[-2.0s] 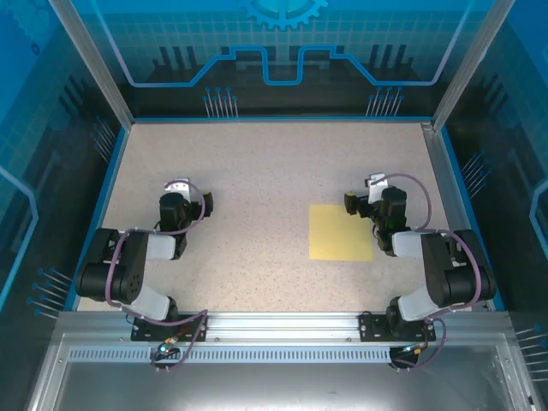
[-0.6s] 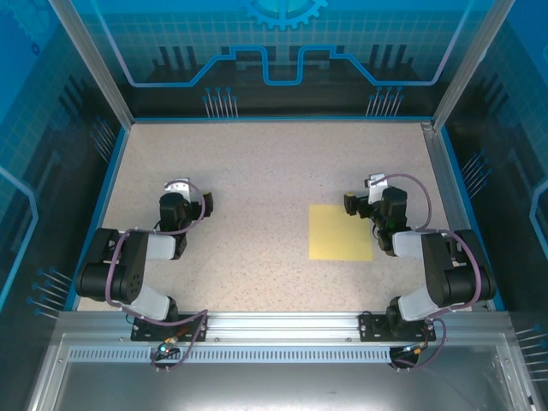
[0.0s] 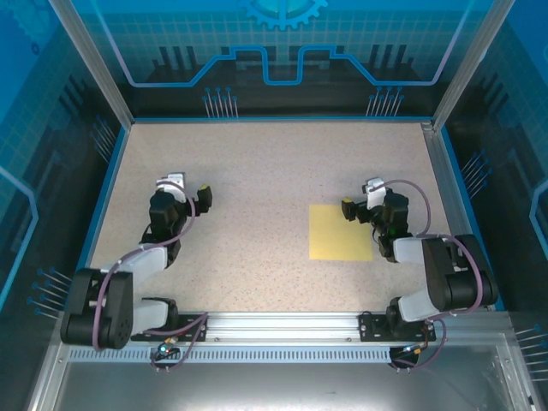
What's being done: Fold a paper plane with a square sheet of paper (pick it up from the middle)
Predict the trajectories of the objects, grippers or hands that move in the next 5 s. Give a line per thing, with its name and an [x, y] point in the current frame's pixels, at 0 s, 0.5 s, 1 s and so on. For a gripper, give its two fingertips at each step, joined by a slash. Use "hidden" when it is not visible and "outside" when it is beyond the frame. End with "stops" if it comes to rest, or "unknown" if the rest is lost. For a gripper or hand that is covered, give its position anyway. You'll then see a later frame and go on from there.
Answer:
yellow square sheet of paper: [341, 232] [341, 232] [341, 232] [341, 232] [338, 232] [319, 233] [314, 232] [307, 230] [296, 231] stops
robot's left gripper: [174, 187]/[203, 186] [161, 187]/[191, 182] [174, 203]/[197, 190] [210, 213]/[229, 202] [216, 217]/[235, 207] [217, 217]/[237, 207] [221, 219]/[241, 211] [220, 219]/[239, 212] stops
robot's right gripper: [347, 198]/[374, 190] [355, 172]/[384, 172] [331, 204]/[352, 211] [310, 221]/[336, 224] [308, 231]/[334, 232] [281, 237]/[307, 233] [298, 224]/[324, 224] [285, 215]/[309, 214] [265, 234]/[286, 224] [292, 237]/[316, 232] [290, 244]/[315, 243]

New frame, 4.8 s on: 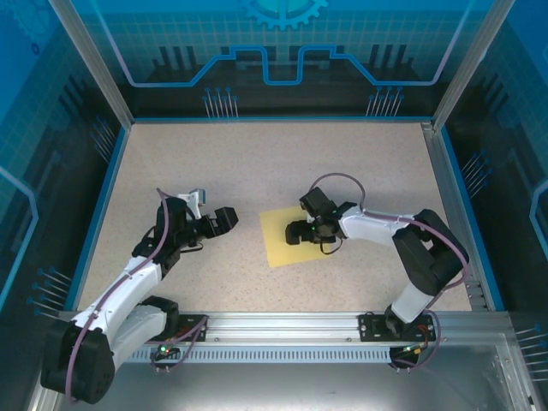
robot's left gripper: [216, 221]/[236, 214] [216, 225]/[236, 218] [214, 224]/[235, 218] [212, 225]/[234, 219] [212, 225]/[234, 219] [212, 225]/[234, 219] [214, 226]/[235, 220] [219, 231]/[240, 225] stops
robot's right gripper: [291, 239]/[316, 238] [288, 235]/[318, 229] [281, 240]/[309, 232] [278, 244]/[306, 237] [278, 245]/[305, 237] [278, 244]/[305, 237] [279, 241]/[306, 235] [279, 240]/[306, 234] [279, 238]/[307, 232] [278, 233]/[306, 227] [279, 233]/[304, 228]

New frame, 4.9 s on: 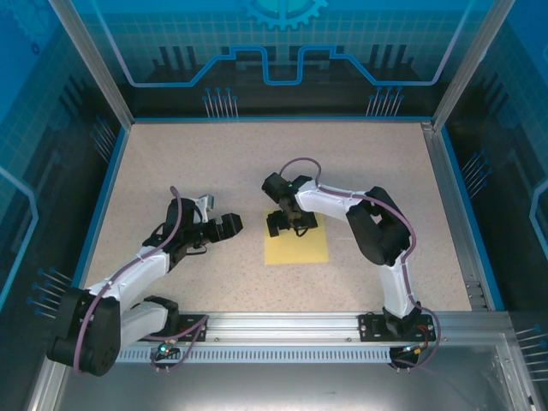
yellow square sheet of paper: [296, 235] [296, 235] [295, 235] [295, 235] [294, 235] [294, 235] [288, 231] [279, 225] [302, 236] stops
robot's left gripper: [221, 229]/[241, 222] [221, 229]/[241, 223] [220, 229]/[241, 223] [220, 228]/[241, 221] [220, 228]/[241, 221] [220, 228]/[241, 221] [219, 229]/[240, 222] [220, 228]/[240, 221] [223, 229]/[243, 222] [236, 230]/[256, 224] [245, 232]/[266, 227]
robot's right gripper: [278, 234]/[305, 228] [280, 233]/[304, 228] [278, 230]/[307, 225] [279, 235]/[307, 233] [279, 234]/[305, 233] [283, 234]/[301, 233] [289, 230]/[297, 229] [275, 213]/[282, 214] [302, 236]/[309, 239] [301, 237]/[312, 241] [300, 238]/[315, 241]

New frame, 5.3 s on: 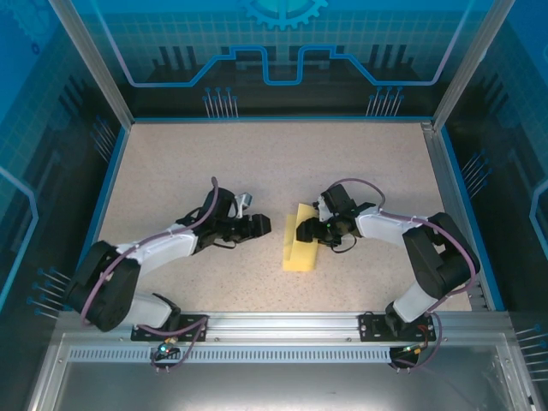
robot's left gripper: [258, 233]/[271, 228] [285, 246]/[295, 241] [294, 249]/[300, 247] [297, 251]/[297, 251] [294, 250]/[294, 250] [292, 253]/[293, 252] [286, 251]/[293, 249] [271, 242]/[281, 240] [268, 243]/[279, 240] stops
robot's right gripper: [299, 238]/[313, 241] [299, 236]/[313, 240] [299, 236]/[312, 240] [303, 228]/[318, 233] [306, 228]/[320, 235] [305, 237]/[320, 242] [308, 239]/[323, 243] [310, 237]/[325, 241] [306, 238]/[325, 241] stops

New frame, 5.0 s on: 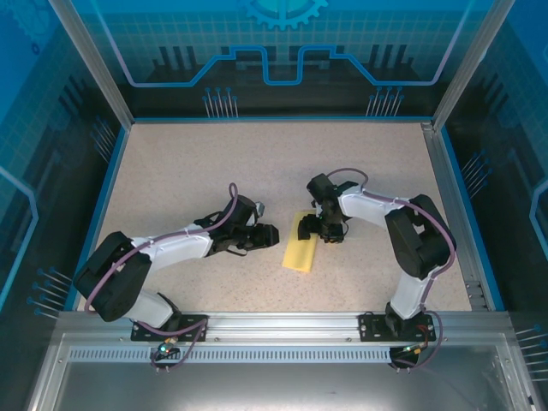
robot's left gripper: [266, 241]/[277, 239] [270, 241]/[279, 239] [277, 242]/[284, 240] [278, 241]/[284, 240] [285, 241]/[290, 240] [294, 243]/[294, 243] stops
robot's right gripper: [305, 240]/[326, 242] [305, 240]/[326, 242] [305, 240]/[327, 242] [305, 241]/[327, 242] [306, 241]/[327, 242] [306, 241]/[327, 242] [306, 241]/[327, 242] [304, 239]/[326, 241] [314, 230]/[314, 230] [307, 238]/[307, 238] [309, 248]/[309, 248]

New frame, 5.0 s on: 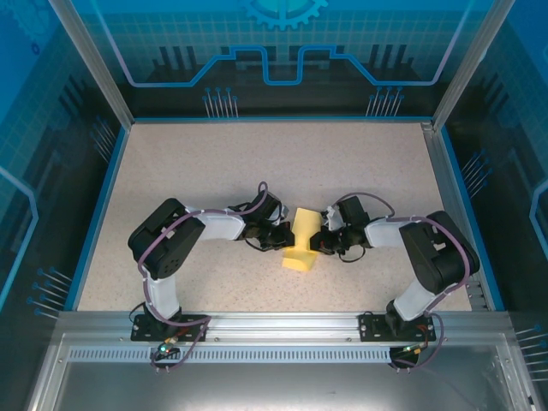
robot's right gripper: [309, 248]/[309, 248] [308, 250]/[308, 250] [309, 256]/[309, 256] [307, 262]/[308, 262] [307, 263]/[307, 263] [307, 267]/[308, 267] [306, 271]/[306, 271] [308, 271]/[309, 271] [317, 245]/[318, 246] [316, 250]/[317, 250] [314, 241]/[315, 242]

